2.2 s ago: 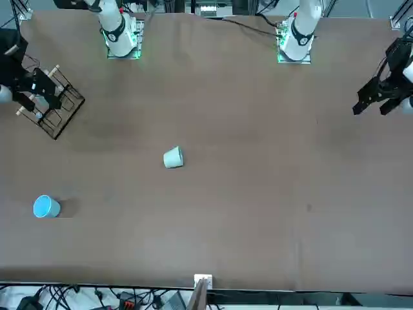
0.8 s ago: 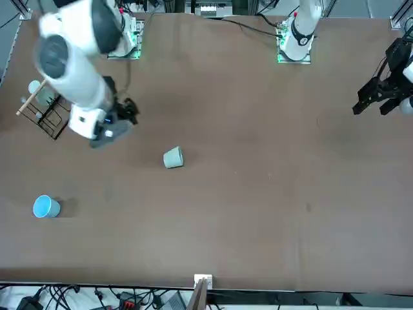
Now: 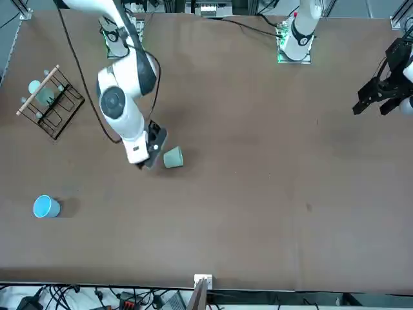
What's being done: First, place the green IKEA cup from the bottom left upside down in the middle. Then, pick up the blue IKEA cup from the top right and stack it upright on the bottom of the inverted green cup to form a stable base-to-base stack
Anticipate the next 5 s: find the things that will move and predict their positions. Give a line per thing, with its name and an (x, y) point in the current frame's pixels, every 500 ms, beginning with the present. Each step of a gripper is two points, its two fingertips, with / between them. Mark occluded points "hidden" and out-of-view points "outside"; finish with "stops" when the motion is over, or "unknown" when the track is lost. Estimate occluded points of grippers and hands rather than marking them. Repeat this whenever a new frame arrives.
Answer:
pale green cup: (174, 158) (174, 158) (174, 158) (174, 158) (174, 158) (174, 158) (174, 158) (173, 159) (167, 162) (136, 164) hidden
left gripper: (152, 167)/(158, 142) (166, 170)/(164, 143) (170, 171)/(166, 145) (171, 172)/(168, 145) (172, 171)/(169, 146) (173, 170)/(169, 147) (173, 169)/(170, 149) (173, 170)/(169, 150) (166, 174)/(163, 153) (134, 175)/(134, 154) (105, 162)/(108, 143)

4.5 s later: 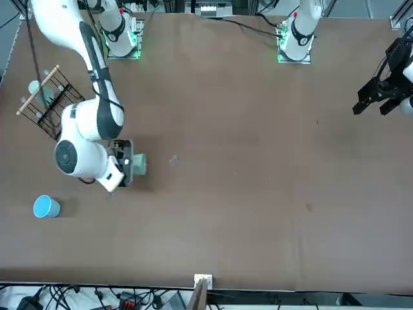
pale green cup: (136, 164) hidden hidden hidden (107, 140) (108, 139) (108, 139) (107, 141) (107, 145) hidden hidden
left gripper: (134, 175)/(134, 154) (105, 162)/(108, 143) (104, 154)/(114, 141) (103, 149)/(117, 139) (102, 149)/(116, 137) (102, 148)/(117, 135) (103, 148)/(117, 134) (100, 150)/(116, 135) (98, 153)/(115, 137) (94, 155)/(114, 136) (86, 163)/(106, 141)

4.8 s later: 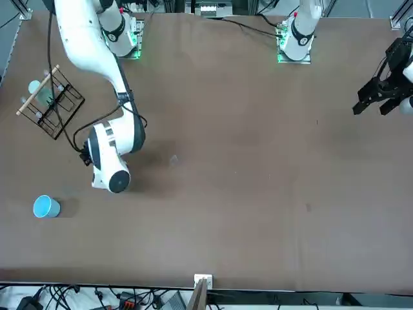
left gripper: (92, 156)/(114, 136) (80, 170)/(99, 146) (67, 184)/(85, 157) (54, 194)/(76, 171) (42, 195)/(67, 181) (39, 191)/(62, 178) (40, 195)/(61, 180) (43, 200)/(61, 184) (44, 207)/(60, 191) (47, 207)/(61, 195) (47, 203)/(59, 193)

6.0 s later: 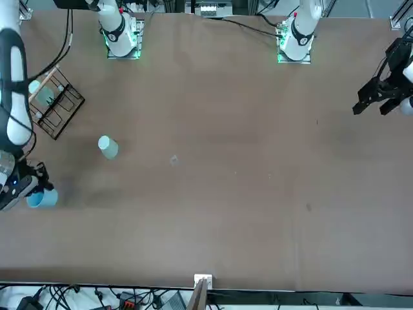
blue cup: (42, 197) (60, 177) (78, 157) (89, 145) (93, 141) (96, 138) stops
left gripper: (42, 192)/(52, 188) (60, 173)/(70, 170) (78, 154)/(88, 151) (89, 142)/(99, 140) (93, 139)/(103, 137) (96, 136)/(106, 134) (97, 136)/(106, 134) (97, 136)/(106, 134) stops

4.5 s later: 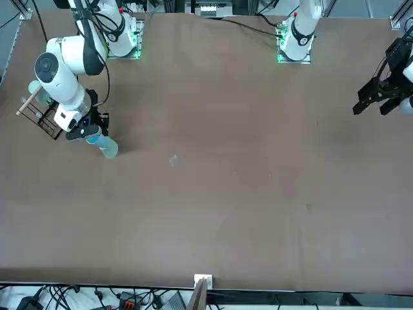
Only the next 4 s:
left gripper: (97, 136)/(107, 134) (95, 136)/(110, 134) (91, 136)/(112, 132) (89, 136)/(110, 132) (83, 137)/(106, 133) (80, 137)/(103, 133) (70, 135)/(96, 129) (57, 130)/(84, 125) (39, 122)/(65, 117)

